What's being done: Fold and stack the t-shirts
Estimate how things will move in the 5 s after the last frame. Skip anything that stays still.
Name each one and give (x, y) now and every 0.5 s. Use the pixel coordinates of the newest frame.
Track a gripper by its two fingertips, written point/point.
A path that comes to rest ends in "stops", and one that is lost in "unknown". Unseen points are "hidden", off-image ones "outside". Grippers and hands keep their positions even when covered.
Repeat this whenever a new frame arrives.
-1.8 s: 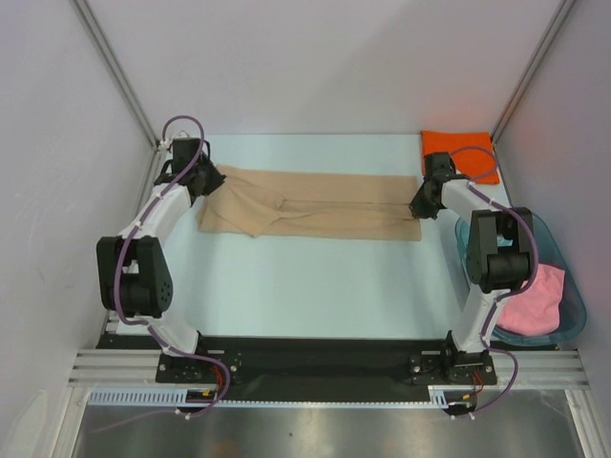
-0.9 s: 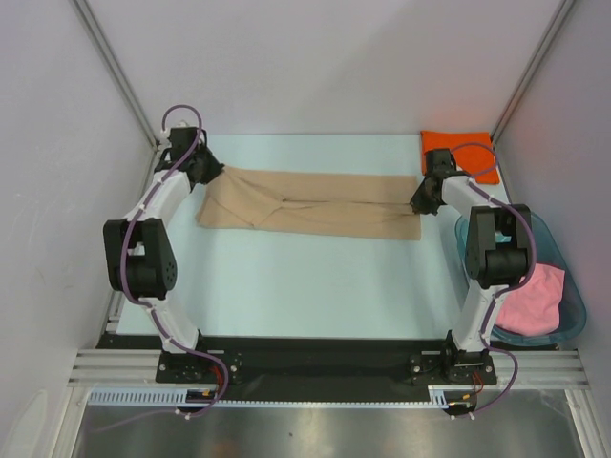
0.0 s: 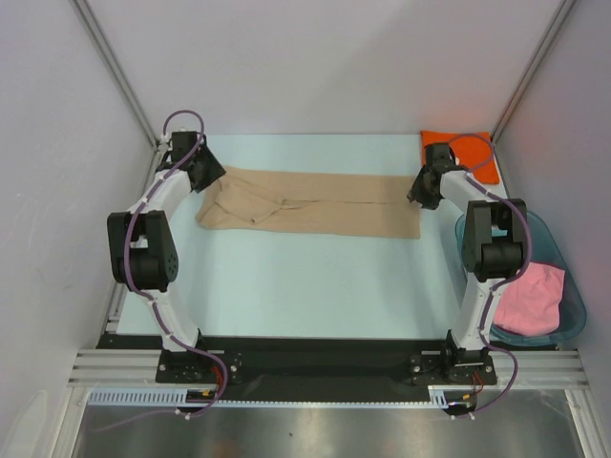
robot's left gripper: (210, 182)/(222, 173) (246, 195)/(252, 191) (257, 203)/(263, 200) (259, 203)/(264, 201) (265, 207)/(270, 204) (266, 221)/(271, 219) (224, 216)/(242, 203) (204, 239)/(215, 221) (204, 234)/(214, 218) (205, 226)/(209, 218) (206, 217)/(208, 214)
robot's right gripper: (412, 201)/(422, 206) (342, 197)/(346, 198) (294, 215)/(294, 215) (288, 207)/(288, 207) (289, 205)/(289, 205) (299, 201)/(299, 201) (368, 200)/(384, 206) (398, 239)/(415, 251) (404, 234)/(418, 249) (406, 231)/(413, 240) (409, 236)/(409, 236)

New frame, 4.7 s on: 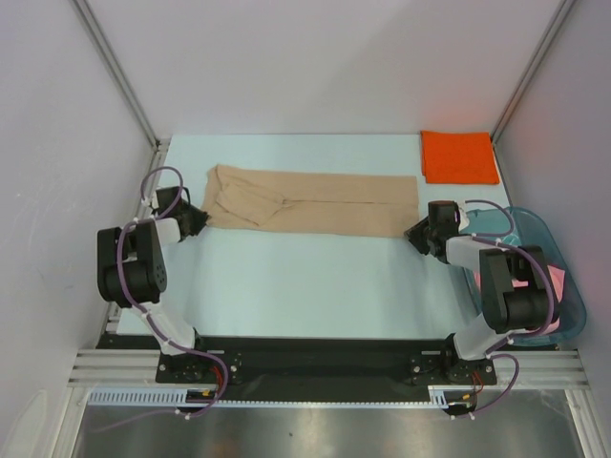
tan t-shirt: (307, 202) (303, 212) (300, 222) (298, 233) (297, 239) (297, 239) (297, 239) (301, 239) (321, 238) (330, 237) (334, 237)
robot's left gripper: (205, 221)/(208, 217) (206, 212)/(208, 209) (200, 195)/(202, 192) (181, 182)/(192, 169) (191, 204)/(202, 190) (202, 202)/(208, 190) (205, 195)/(209, 188) (209, 185)/(211, 182) (261, 164)/(263, 162) (283, 153)/(288, 145) (246, 184)/(256, 172)
robot's right gripper: (407, 233)/(411, 239) (403, 245)/(403, 245) (347, 298)/(347, 298) (315, 304)/(336, 305) (315, 182)/(332, 181) (301, 185)/(314, 184) (297, 192)/(303, 193) (301, 193)/(301, 193) (338, 197)/(338, 197) (356, 196)/(358, 197) (377, 214)/(393, 221)

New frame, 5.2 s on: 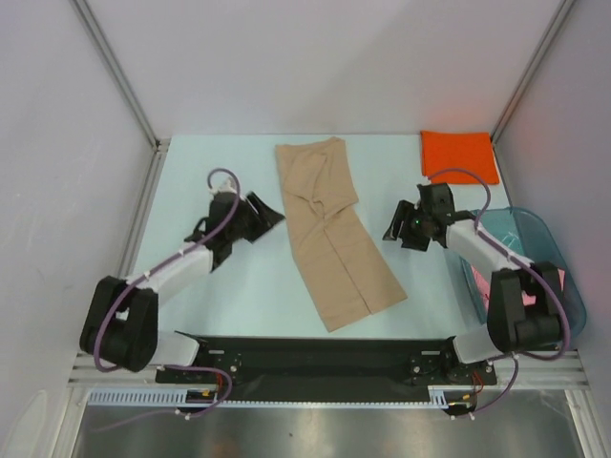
tan t-shirt: (334, 237) (334, 237) (333, 237) (330, 239) (327, 240) (327, 240) (326, 241) (325, 244) (323, 241) (322, 221) (321, 210)
robot's left gripper: (271, 224)/(282, 215) (314, 315)/(324, 311) (326, 317)/(326, 317) (302, 321)/(302, 321) (286, 328)/(291, 326) (294, 329)/(304, 325) (300, 331)/(302, 330) (291, 333)/(291, 333) (285, 328)/(285, 328) (281, 254)/(281, 254) (284, 218)/(284, 218)
robot's right gripper: (384, 237)/(401, 244) (388, 251)/(406, 257) (387, 257)/(404, 262) (368, 289)/(385, 292) (368, 310)/(384, 313) (380, 321)/(394, 325) (377, 320)/(384, 322) (374, 328)/(374, 328) (369, 323)/(369, 323) (363, 256)/(363, 256) (357, 218)/(357, 218)

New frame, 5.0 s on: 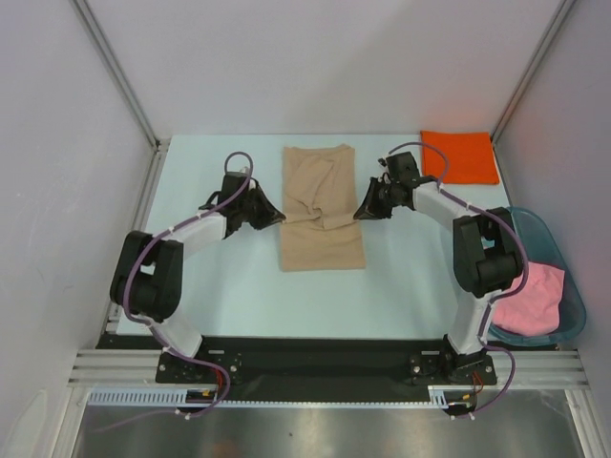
robot's left gripper: (284, 217)/(284, 217) (285, 211)/(285, 211) (266, 207)/(278, 201) (295, 230)/(305, 227) (294, 217)/(302, 213) (271, 224)/(286, 217) (278, 285)/(290, 269) (285, 276)/(290, 263) (285, 272)/(288, 262) (282, 266)/(284, 258) (285, 266)/(287, 258)
robot's right gripper: (357, 217)/(357, 217) (357, 209)/(357, 209) (365, 201)/(374, 204) (335, 222)/(345, 222) (351, 206)/(352, 207) (371, 207)/(384, 214) (366, 254)/(379, 267) (364, 253)/(372, 265) (359, 253)/(365, 264) stops

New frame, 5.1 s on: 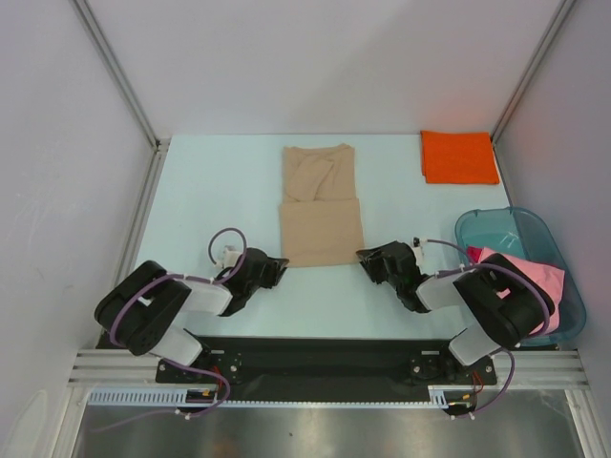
tan t-shirt: (321, 207) (326, 216) (335, 232) (337, 230) (336, 212) (338, 209) (339, 207) (340, 202) (340, 199) stops
robot's left gripper: (285, 265)/(286, 260) (287, 265)/(287, 265) (288, 287)/(288, 287) (300, 236)/(300, 236) (299, 185)/(299, 185) (307, 171)/(307, 171) (310, 168)/(310, 168) (311, 164)/(311, 164) (306, 160)/(310, 155) (303, 145)/(309, 140) (329, 166)/(332, 160)
robot's right gripper: (359, 252)/(362, 259) (365, 271)/(365, 271) (373, 299)/(373, 299) (391, 252)/(391, 252) (375, 198)/(375, 198) (378, 188)/(378, 188) (379, 183)/(379, 183) (379, 180)/(379, 180) (383, 166)/(387, 171) (371, 161)/(379, 167) (370, 176)/(372, 180)

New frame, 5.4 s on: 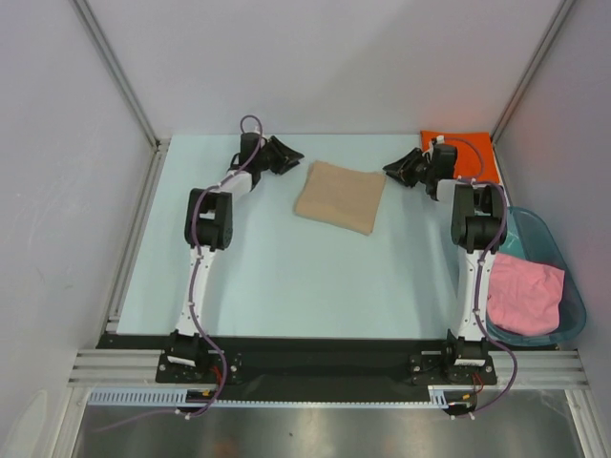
robot's left gripper: (300, 162)/(304, 156) (316, 159)/(321, 155) (307, 207)/(311, 204) (309, 179)/(313, 175) (321, 176)/(324, 172) (287, 157)/(293, 152) (283, 210)/(290, 202) (326, 242)/(335, 230) (351, 240)/(359, 229) (359, 238)/(364, 228) (360, 233)/(361, 232)
robot's right gripper: (384, 169)/(387, 173) (382, 156)/(388, 162) (370, 175)/(374, 181) (359, 167)/(363, 172) (337, 215)/(339, 218) (333, 189)/(335, 192) (322, 208)/(324, 212) (369, 173)/(379, 181) (395, 185)/(408, 193) (406, 183)/(418, 192) (402, 186)/(418, 198)

